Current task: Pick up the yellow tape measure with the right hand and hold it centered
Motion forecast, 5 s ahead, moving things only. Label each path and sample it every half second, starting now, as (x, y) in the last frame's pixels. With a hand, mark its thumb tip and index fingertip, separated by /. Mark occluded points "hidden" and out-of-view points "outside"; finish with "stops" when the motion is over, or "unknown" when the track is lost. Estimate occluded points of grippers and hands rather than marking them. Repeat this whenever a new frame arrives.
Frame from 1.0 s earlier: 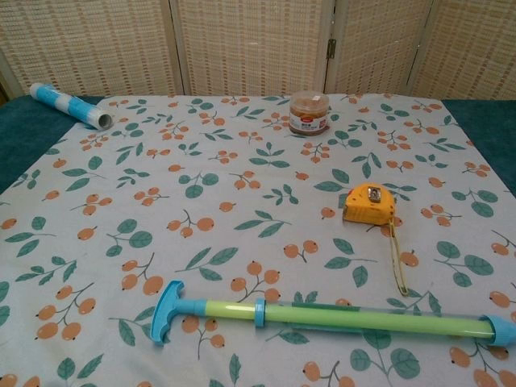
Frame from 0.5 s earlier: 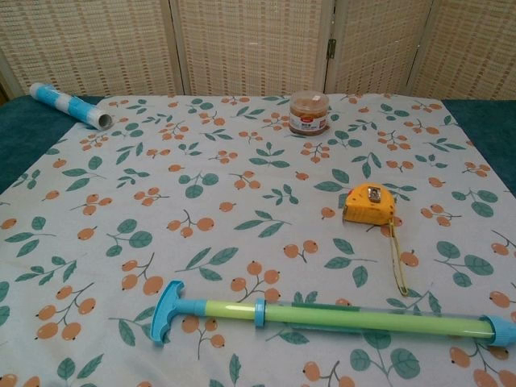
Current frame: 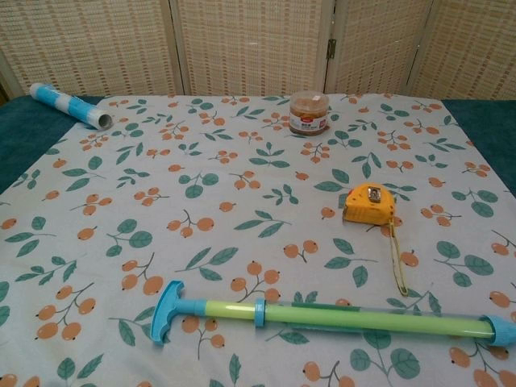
yellow tape measure: (368, 205) (368, 205) (368, 205) (364, 200) (344, 173) (283, 150) (249, 152) (246, 154) (242, 157) (237, 161) (235, 164)
left robot hand: outside outside outside outside (18, 111)/(41, 28) (158, 119)/(192, 31) (220, 143)/(252, 45) (228, 148)/(257, 56) (233, 154)/(261, 63) (237, 159)/(263, 70) (237, 160)/(261, 70)
right robot hand: outside (416, 211)/(385, 152) (380, 223)/(352, 174) (367, 218)/(347, 185) (343, 193)/(331, 156) (278, 168)/(272, 126) (243, 173)/(237, 129) (239, 176)/(232, 130) (235, 178)/(229, 132) (230, 183)/(223, 137) (228, 187)/(220, 141)

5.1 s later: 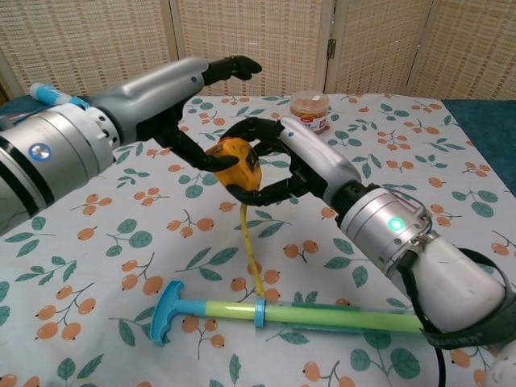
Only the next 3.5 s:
yellow tape measure: (235, 164) (235, 164) (242, 168) (245, 168) (249, 163) (251, 157) (262, 154) (299, 156)
left robot hand: (237, 160)/(260, 69) (234, 157)/(255, 65) (220, 152)/(240, 62) (216, 147)/(236, 77) (215, 143)/(228, 107) (214, 138)/(217, 132) (201, 128)/(203, 124) (160, 110)/(161, 105)
right robot hand: (227, 187)/(220, 141) (228, 187)/(222, 140) (237, 190)/(230, 144) (241, 191)/(233, 145) (244, 185)/(237, 140) (246, 179)/(239, 134) (258, 177)/(250, 131) (296, 181)/(284, 135)

